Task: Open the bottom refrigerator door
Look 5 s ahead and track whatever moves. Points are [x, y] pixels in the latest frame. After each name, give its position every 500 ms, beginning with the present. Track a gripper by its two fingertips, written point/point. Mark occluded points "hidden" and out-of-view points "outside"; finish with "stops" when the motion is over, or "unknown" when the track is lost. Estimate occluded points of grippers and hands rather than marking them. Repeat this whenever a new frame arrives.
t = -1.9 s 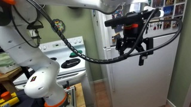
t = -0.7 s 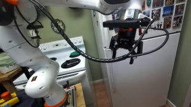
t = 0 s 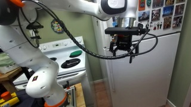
gripper: [130, 63]/[115, 60] [131, 62]/[115, 59] [126, 53]/[113, 53] [121, 56]/[109, 55] [121, 57]/[109, 56] [121, 57]/[109, 56] [121, 57]/[109, 56] [119, 56]/[108, 56] [116, 57]/[106, 58] [114, 56]/[105, 57] [112, 56]/[104, 57]

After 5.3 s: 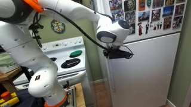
white lower refrigerator door: [142, 72] [142, 72] [143, 73] [143, 73] [144, 74] [145, 75] stops
gripper: [111, 57]/[106, 58] [111, 57]/[107, 58] [111, 58]/[107, 58] [113, 59]/[109, 60] [119, 65]/[109, 67] [124, 68]/[111, 71] [128, 73]/[114, 77] [117, 66]/[101, 68] [109, 50]/[93, 51] [107, 43]/[92, 46] [107, 41]/[92, 43]

